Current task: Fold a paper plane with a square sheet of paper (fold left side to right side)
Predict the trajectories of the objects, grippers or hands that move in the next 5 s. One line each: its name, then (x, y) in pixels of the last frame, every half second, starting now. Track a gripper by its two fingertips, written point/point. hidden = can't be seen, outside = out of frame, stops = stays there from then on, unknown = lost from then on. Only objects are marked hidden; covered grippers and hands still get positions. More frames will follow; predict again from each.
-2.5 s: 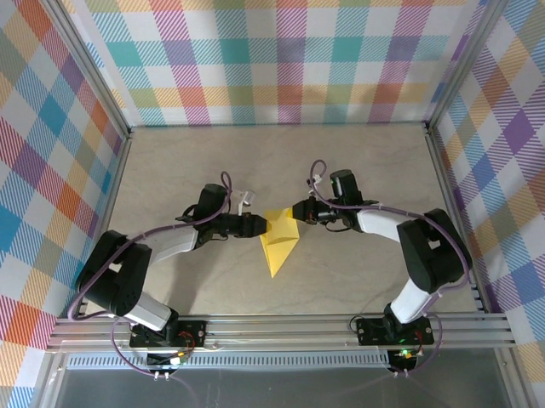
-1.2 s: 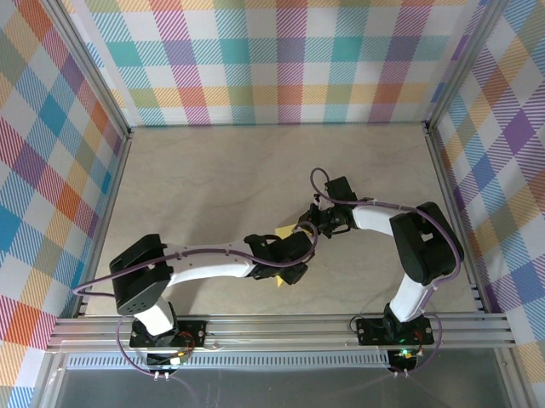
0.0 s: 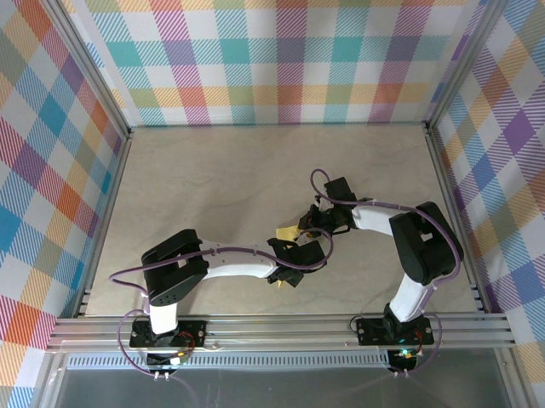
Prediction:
robot's left gripper: (287, 263)/(290, 267) (289, 266)/(292, 269) (289, 264)/(293, 266) (290, 261)/(296, 265) (287, 261)/(296, 268) (287, 264)/(291, 268) (289, 262)/(295, 267) (291, 264)/(293, 265) (284, 260)/(285, 261) (288, 253)/(289, 253) (292, 251)/(293, 250)
robot's right gripper: (298, 230)/(299, 231) (300, 232)/(300, 232) (301, 234)/(302, 234) (301, 233)/(301, 233) (300, 233)/(300, 233) (300, 233)/(300, 233) (300, 234)/(300, 234) (300, 235)/(300, 235) (308, 212)/(315, 217) (314, 226)/(323, 231) (304, 232)/(313, 237)

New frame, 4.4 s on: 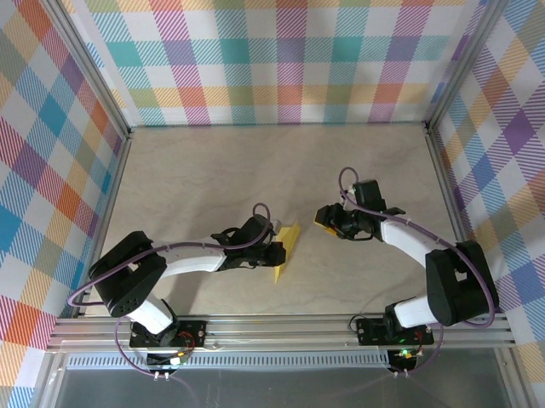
yellow folded paper: (285, 247) (293, 241) (295, 240) (296, 240) (297, 239) stops
robot's left gripper: (284, 256)/(284, 256) (291, 250)/(292, 250) (296, 251)/(296, 251) (297, 246)/(298, 246) (298, 245)/(298, 245) (298, 245)/(298, 245) (296, 245)/(299, 244) (288, 241)/(295, 238) stops
robot's right gripper: (315, 221)/(324, 227) (305, 231)/(313, 236) (304, 233)/(312, 238) (301, 235)/(308, 239) (299, 235)/(307, 239) (297, 232)/(304, 237) stops

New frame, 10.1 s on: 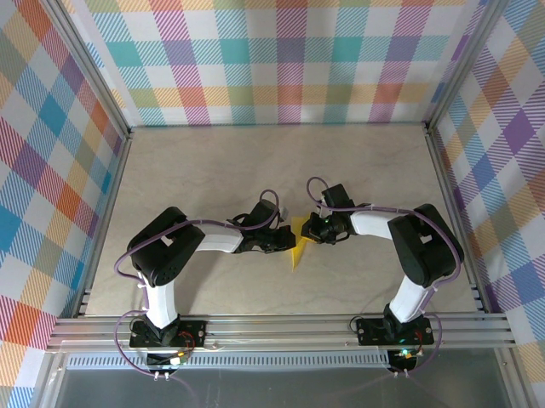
yellow folded paper: (300, 237) (299, 237) (294, 237) (293, 238) (292, 239) (291, 241) (289, 241) (286, 243) stops
robot's left gripper: (295, 244)/(295, 244) (292, 243)/(294, 243) (281, 235)/(284, 234) (295, 245)/(296, 244) (295, 252)/(295, 251) (292, 255)/(293, 255) (291, 255)/(291, 255) (286, 259)/(286, 259) stops
robot's right gripper: (303, 236)/(305, 237) (303, 239)/(304, 239) (299, 239)/(299, 240) (297, 240)/(298, 240) (296, 240)/(296, 240) (295, 241)/(295, 241) (294, 241)/(294, 241) (292, 241)/(292, 241) (287, 244)/(287, 244) (288, 245)/(288, 245) (290, 235)/(291, 235)

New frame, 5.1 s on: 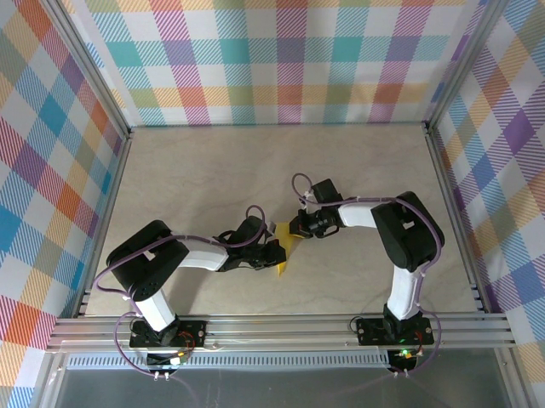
robot's left gripper: (285, 259)/(285, 259) (285, 259)/(285, 259) (285, 259)/(285, 259) (285, 259)/(285, 259) (282, 253)/(286, 252) (273, 261)/(282, 259) (273, 264)/(280, 263) (274, 266)/(281, 264) (274, 269)/(284, 267) (275, 271)/(281, 269) (275, 272)/(280, 270)
robot's right gripper: (291, 233)/(291, 233) (295, 217)/(296, 217) (293, 218)/(294, 219) (286, 248)/(287, 248) stops

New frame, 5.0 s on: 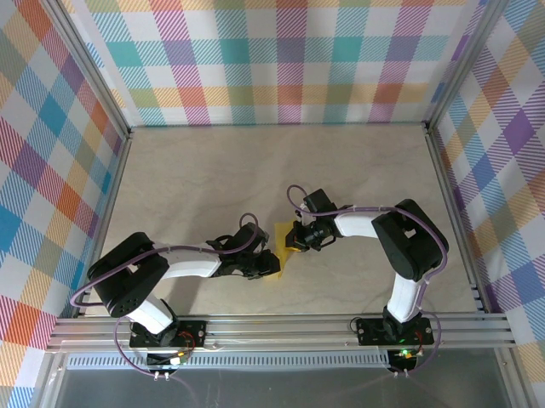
robot's left gripper: (275, 272)/(280, 270) (275, 271)/(280, 269) (284, 263)/(286, 262) (288, 269)/(289, 269) (287, 272)/(287, 271) (285, 275)/(285, 274) (283, 277)/(283, 277) (281, 278)/(282, 278) (286, 272)/(286, 272) (291, 266)/(291, 265) (288, 270)/(288, 270)

